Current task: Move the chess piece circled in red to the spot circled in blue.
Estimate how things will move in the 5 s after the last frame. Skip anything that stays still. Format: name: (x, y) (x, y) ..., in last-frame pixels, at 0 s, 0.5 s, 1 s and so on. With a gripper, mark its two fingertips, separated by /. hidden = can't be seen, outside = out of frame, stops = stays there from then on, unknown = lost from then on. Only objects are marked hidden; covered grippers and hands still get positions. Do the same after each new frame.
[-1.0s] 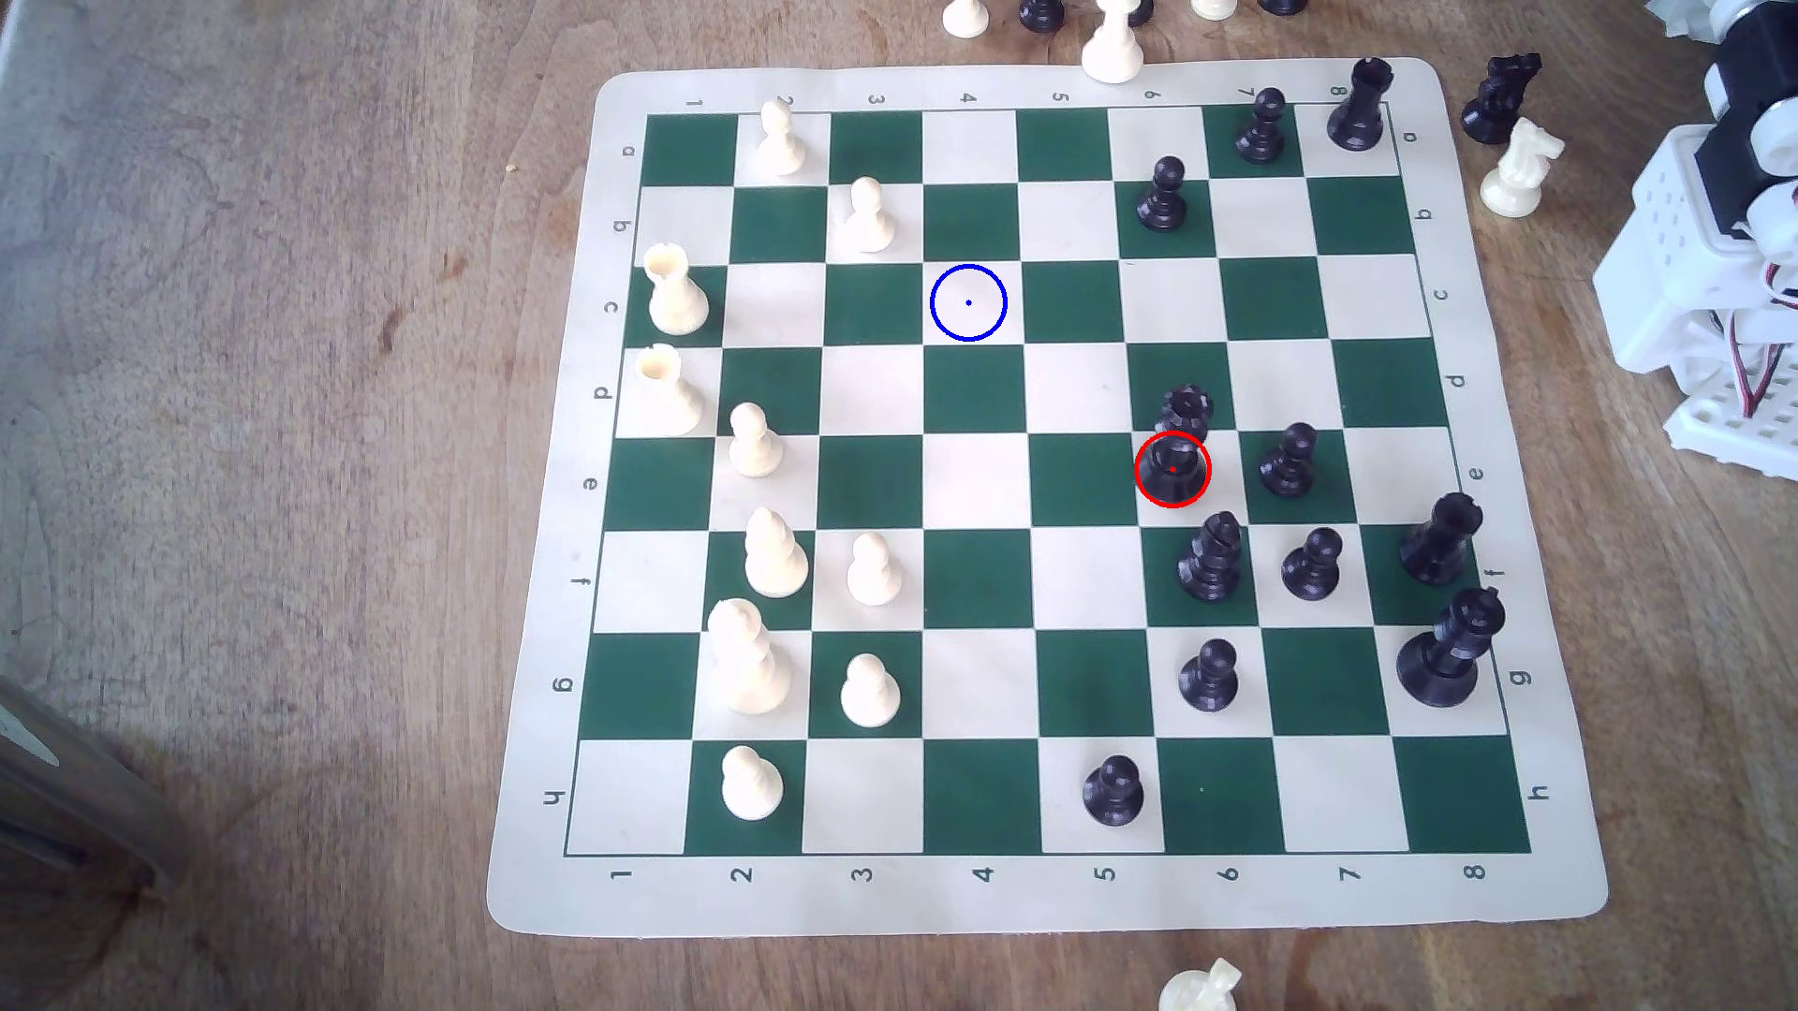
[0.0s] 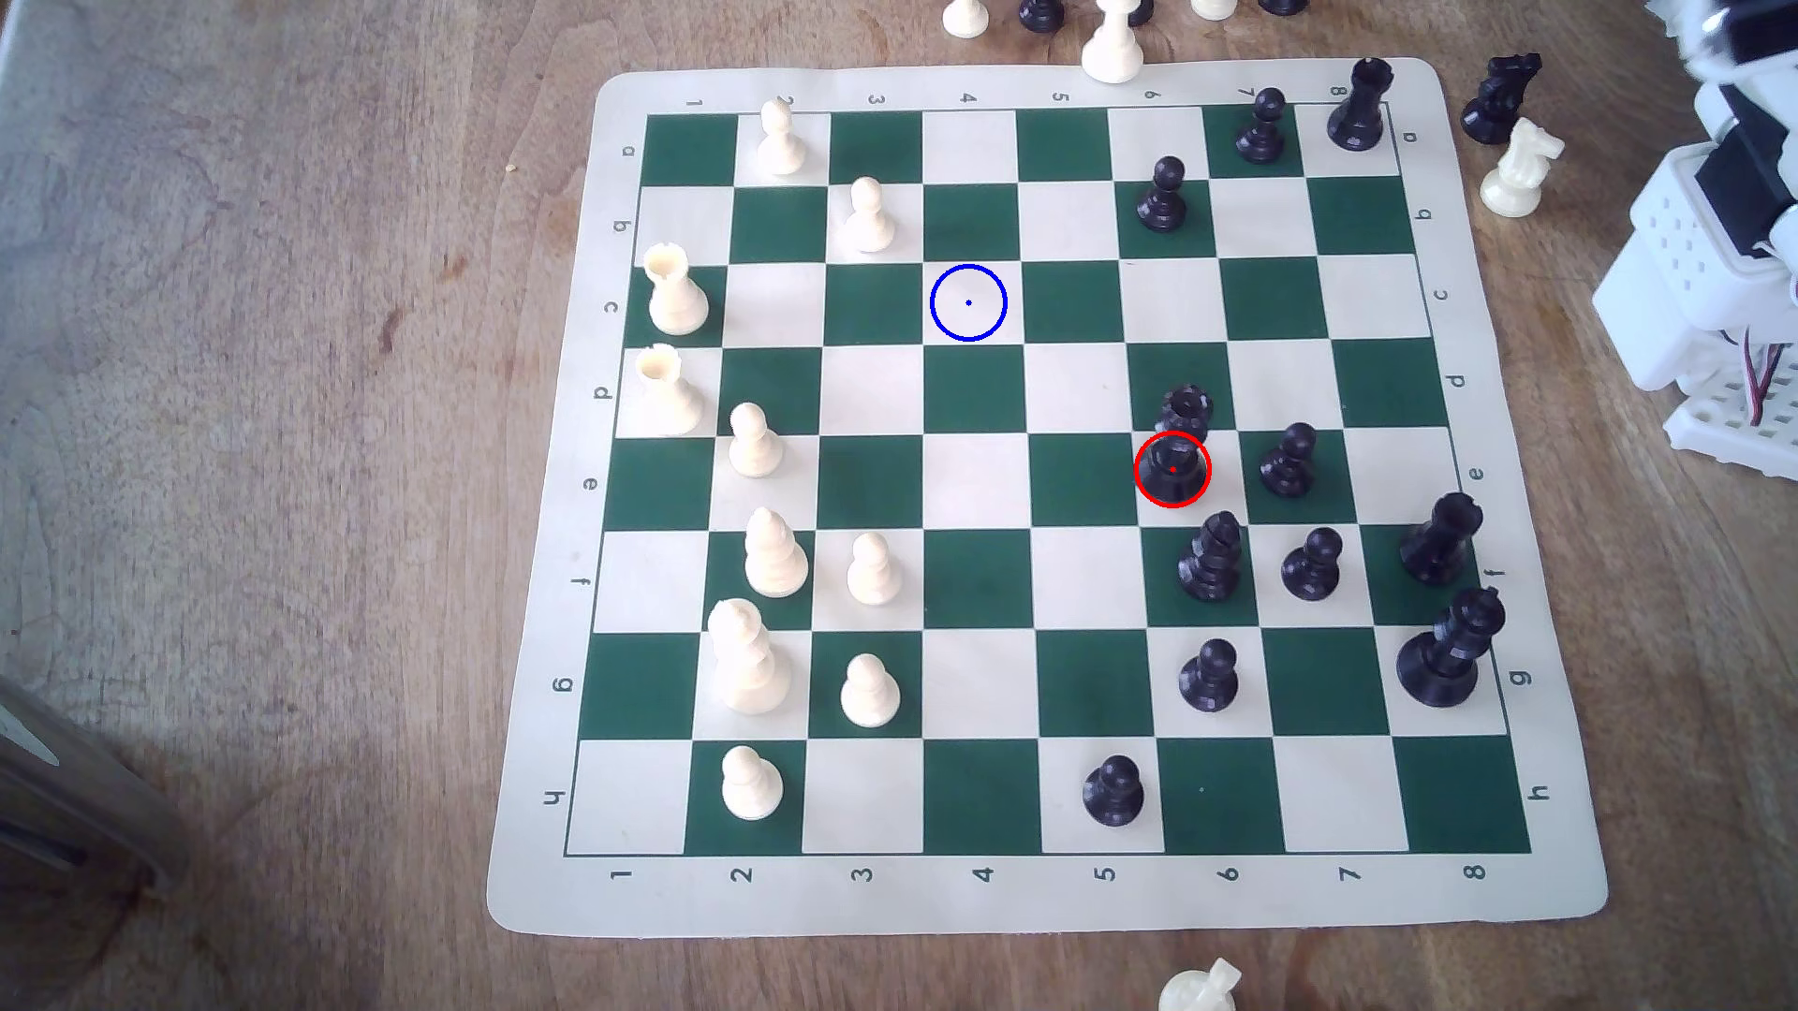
black chess queen: (1177, 447) (1177, 447) (1177, 447) (1177, 447) (1177, 447) (1177, 447) (1177, 447) (1177, 447) (1177, 447) (1135, 308) (1008, 244)
gripper: outside (1304, 149)/(1304, 148) (1235, 352)/(1237, 323) (1224, 360)/(1247, 323) (1208, 433)/(1235, 389) (1193, 432)/(1213, 391) (1186, 437)/(1206, 395) (1179, 445)/(1193, 412) (1177, 441)/(1186, 421) (1144, 294)/(1154, 275) (999, 245)/(1011, 226)

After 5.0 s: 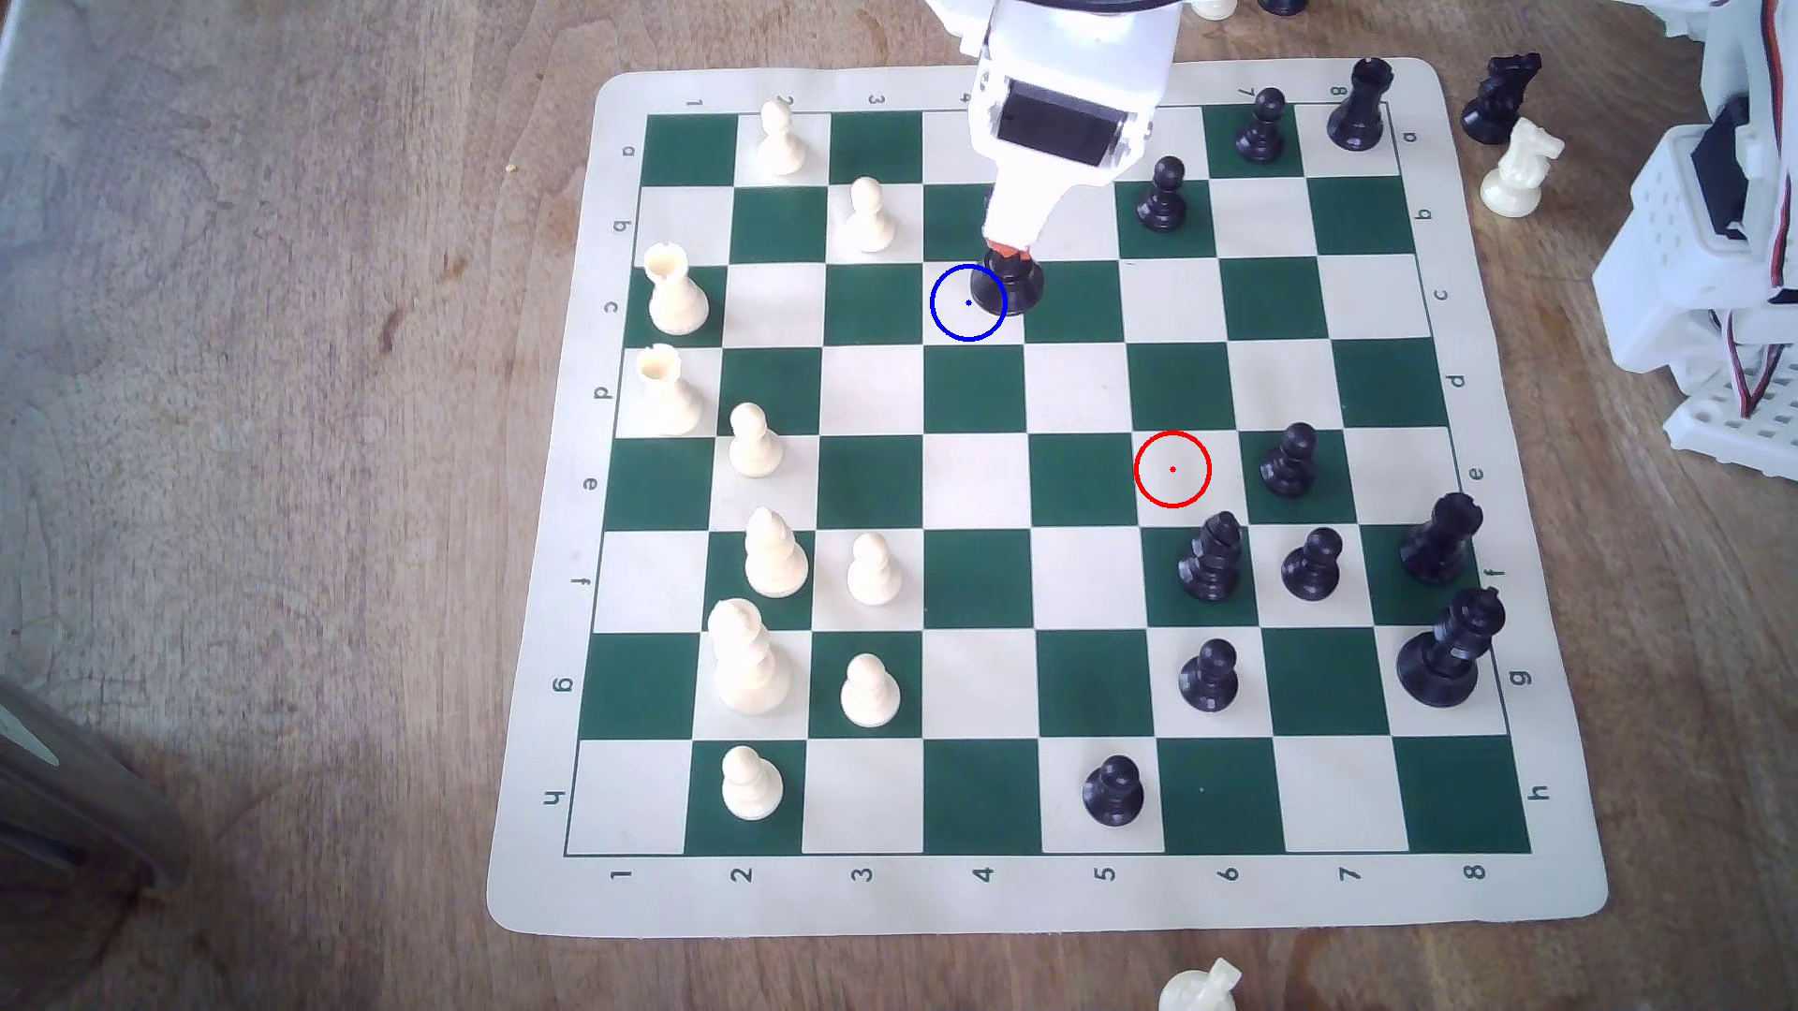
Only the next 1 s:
black chess queen: (1008, 244) (975, 278) (969, 272)
gripper: (999, 245)/(1011, 226) (960, 283)/(972, 265) (955, 269)/(968, 251)

